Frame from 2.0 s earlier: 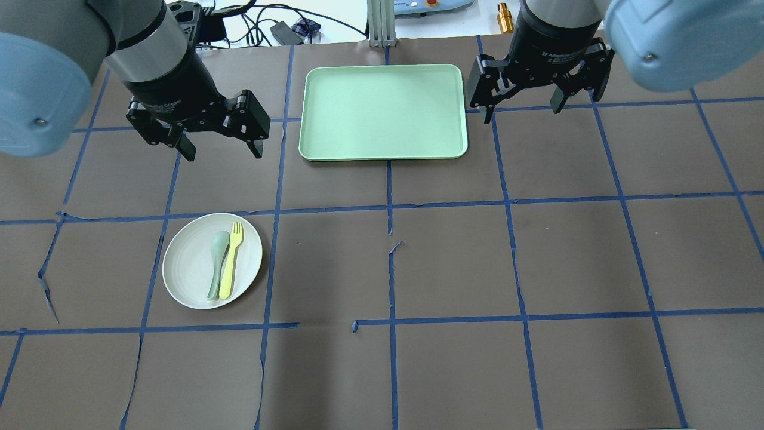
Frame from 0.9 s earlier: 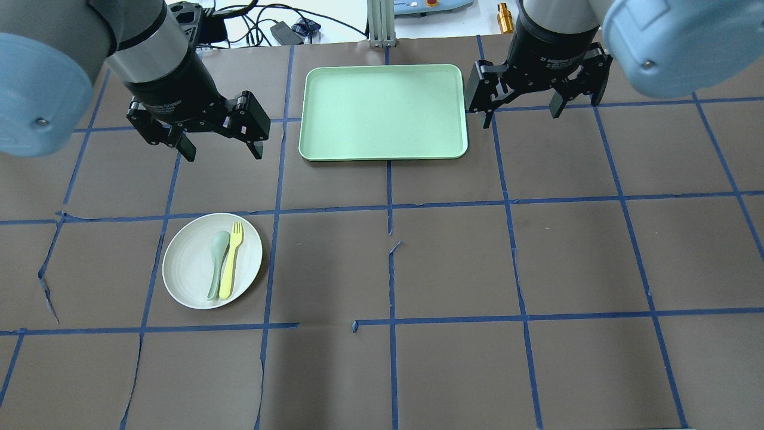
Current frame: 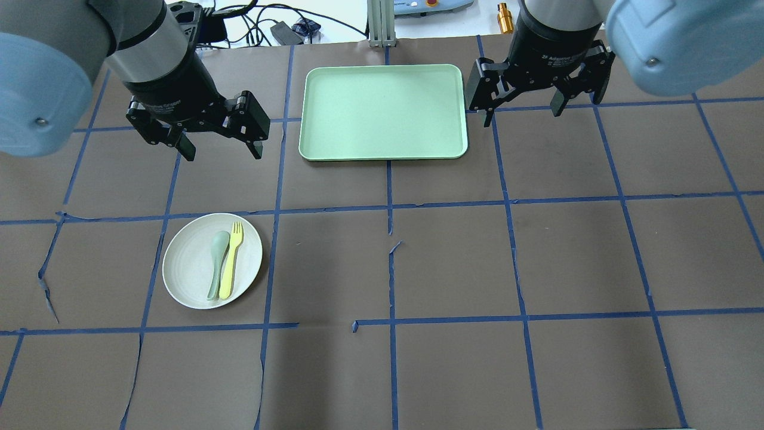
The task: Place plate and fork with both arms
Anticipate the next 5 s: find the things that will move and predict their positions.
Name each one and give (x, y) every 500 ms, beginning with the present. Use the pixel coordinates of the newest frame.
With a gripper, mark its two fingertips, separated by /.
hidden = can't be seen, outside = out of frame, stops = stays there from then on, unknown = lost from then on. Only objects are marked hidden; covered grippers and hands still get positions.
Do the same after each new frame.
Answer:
white round plate: (212, 260) (212, 260) (212, 260) (212, 260) (212, 260) (212, 261) (206, 262) (204, 237) (215, 206) (261, 156) (312, 112)
yellow fork: (230, 259) (230, 259) (230, 259) (230, 259) (230, 259) (230, 260) (224, 263) (221, 238) (234, 207) (279, 158) (326, 114)
pale green spoon: (218, 263) (218, 263) (218, 263) (218, 263) (218, 263) (218, 263) (212, 266) (209, 241) (221, 210) (266, 162) (314, 120)
robot's left gripper: (196, 156)/(257, 153) (188, 158)/(248, 154) (142, 195)/(193, 192) (145, 245)/(185, 241) (153, 269)/(180, 265) (165, 271)/(170, 271) (161, 269)/(163, 269) (152, 251)/(154, 251) (165, 217)/(166, 216) (213, 165)/(215, 164) (270, 118)/(271, 118)

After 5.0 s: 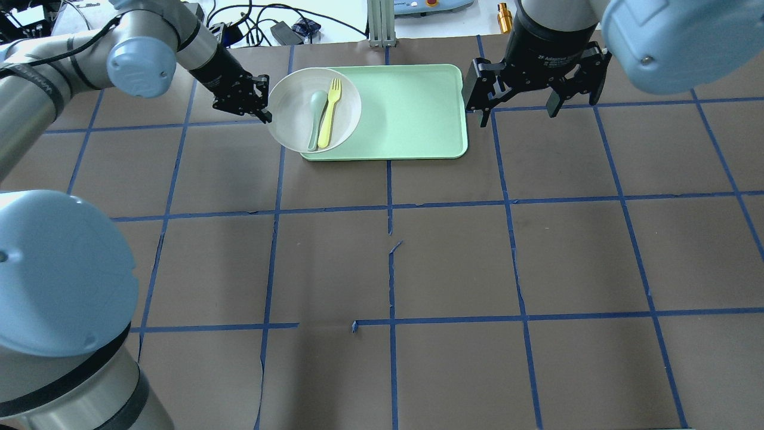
white round plate: (314, 110) (349, 102) (381, 96) stops
yellow fork: (328, 112) (363, 105) (394, 99) stops
pale green spoon: (316, 118) (351, 110) (382, 103) stops
robot's left gripper: (272, 117)/(273, 116) (324, 98)/(325, 98) (337, 105)/(339, 105) (341, 104)/(347, 101) (309, 104)/(339, 90) (227, 127)/(268, 118) (180, 136)/(234, 129) (174, 145)/(233, 139) (182, 152)/(242, 148) stops
robot's right gripper: (484, 120)/(548, 112) (485, 121)/(548, 113) (484, 122)/(547, 114) (484, 122)/(547, 114) (484, 120)/(548, 113) (484, 121)/(547, 113) (484, 122)/(547, 114) (482, 121)/(545, 113) (474, 112)/(535, 103) (424, 95)/(473, 87) (393, 87)/(435, 85)

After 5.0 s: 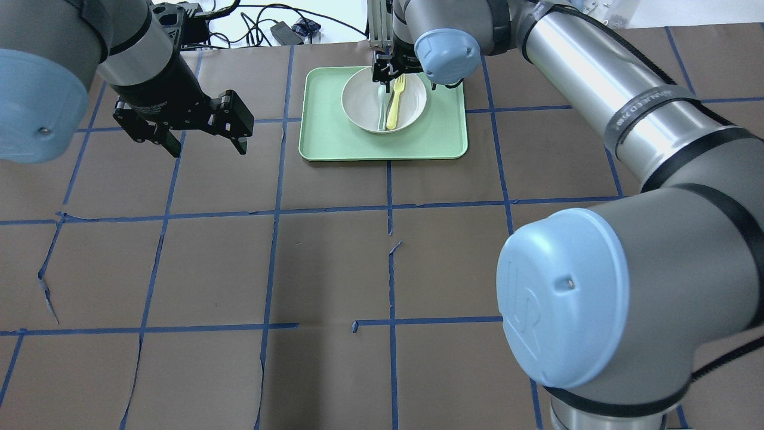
yellow fork: (395, 102) (395, 102) (395, 102) (395, 102) (395, 102) (393, 102) (393, 102) (393, 101) (393, 100) (411, 98) (442, 96)
robot's right gripper: (392, 86)/(434, 84) (382, 81)/(421, 81) (383, 91)/(409, 92) (384, 103)/(406, 103) (388, 107)/(402, 107) (388, 109)/(400, 109) (389, 110)/(398, 110) (392, 113)/(396, 113) (393, 111)/(397, 111) (412, 105)/(416, 104) (443, 106)/(447, 106)

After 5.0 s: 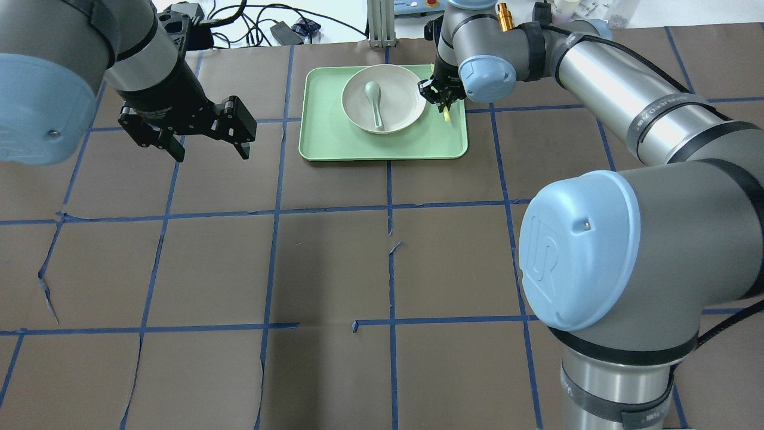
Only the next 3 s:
yellow fork: (443, 96) (442, 103) (439, 108) stops
robot's right gripper: (443, 107)/(447, 106) (443, 114)/(447, 113) (438, 116)/(449, 115) (428, 112)/(465, 107) (459, 105)/(501, 95) (521, 112)/(573, 101) (542, 120)/(605, 111)

